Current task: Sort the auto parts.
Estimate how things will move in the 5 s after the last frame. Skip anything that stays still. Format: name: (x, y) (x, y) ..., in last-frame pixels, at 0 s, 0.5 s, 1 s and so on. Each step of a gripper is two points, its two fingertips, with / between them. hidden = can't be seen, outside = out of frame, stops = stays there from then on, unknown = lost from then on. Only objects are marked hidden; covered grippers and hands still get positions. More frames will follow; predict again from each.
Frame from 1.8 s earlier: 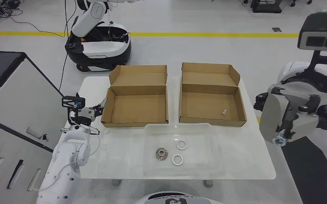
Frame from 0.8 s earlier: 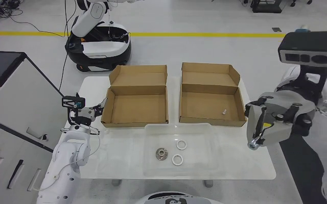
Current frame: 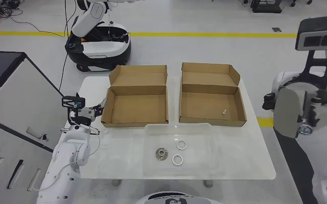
small silver bolt: (305, 130) (241, 121) (248, 118) (250, 115) (240, 118) (273, 120) (262, 105) (251, 90) (240, 77) (232, 70) (224, 70)
robot's right gripper: (296, 124)/(294, 123) (237, 117)/(236, 117) (242, 114)/(241, 114) (245, 111)/(244, 110) (236, 114)/(235, 113) (265, 116)/(264, 116) (265, 116)/(263, 116) (250, 102)/(249, 102) (238, 75)/(238, 75) (232, 71)/(232, 71) (226, 69)/(226, 69)

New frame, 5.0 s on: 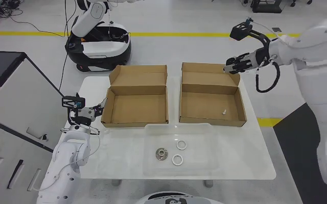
small silver bolt: (224, 70) (220, 83) (220, 95) (217, 99) (215, 102) (213, 106) stops
robot's right gripper: (226, 69)/(226, 69) (221, 83)/(221, 82) (219, 95)/(220, 94) (221, 101)/(221, 101) (218, 104)/(218, 104) (215, 107)/(215, 107) (214, 109)/(214, 109) (207, 112)/(221, 104) (204, 104)/(225, 93) (202, 94)/(223, 88) (220, 100)/(228, 97)

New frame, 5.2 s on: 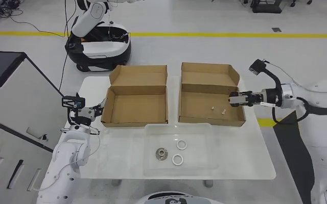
robot's left gripper: (75, 95)/(108, 99) (75, 95)/(108, 99) (75, 95)/(108, 99) (91, 85)/(124, 102) (123, 90)/(144, 120) (142, 97)/(158, 131) (159, 107)/(170, 142) (169, 111)/(177, 146) (174, 122)/(182, 157) (175, 122)/(183, 157) (181, 126)/(187, 162)
robot's right gripper: (229, 102)/(230, 100) (257, 105)/(240, 108) (263, 105)/(241, 108) stops

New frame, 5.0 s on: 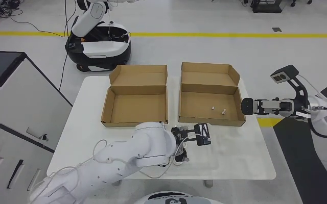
robot's left gripper: (181, 126)/(187, 162) (190, 128)/(194, 162) (190, 136)/(191, 153) (185, 136)/(186, 151) (183, 136)/(185, 148) (183, 138)/(184, 150) (182, 136)/(184, 149) (182, 139)/(184, 152) (182, 138)/(184, 150) (182, 140)/(183, 149) (182, 144)/(182, 146)

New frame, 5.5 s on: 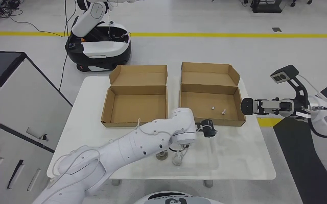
white ring: (183, 144) (180, 140) (177, 136) (173, 131) (167, 123) (151, 121) (128, 123) (113, 125) (114, 125) (114, 125) (106, 122)
robot's left gripper: (184, 140)/(185, 140) (183, 131)/(183, 132) (183, 128)/(183, 129) (177, 125)/(177, 126) (175, 115)/(175, 116) (162, 107)/(162, 108) (138, 113)/(138, 114) (118, 111)/(118, 112) stops

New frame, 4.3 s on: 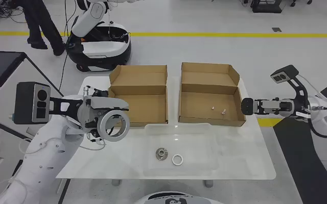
white ring: (114, 125) (114, 125) (93, 117) (91, 113) (116, 115) (99, 112) (111, 105) (134, 93) (157, 81) (161, 89) (154, 100)
robot's left gripper: (118, 111)/(118, 112) (118, 111)/(118, 112) (117, 110)/(117, 111) (82, 95)/(81, 97) (120, 101)/(120, 102) (103, 97)/(103, 99) (114, 90)/(114, 91) (155, 70)/(155, 71) (165, 63)/(165, 64) (162, 87)/(162, 88) (153, 99)/(153, 99)

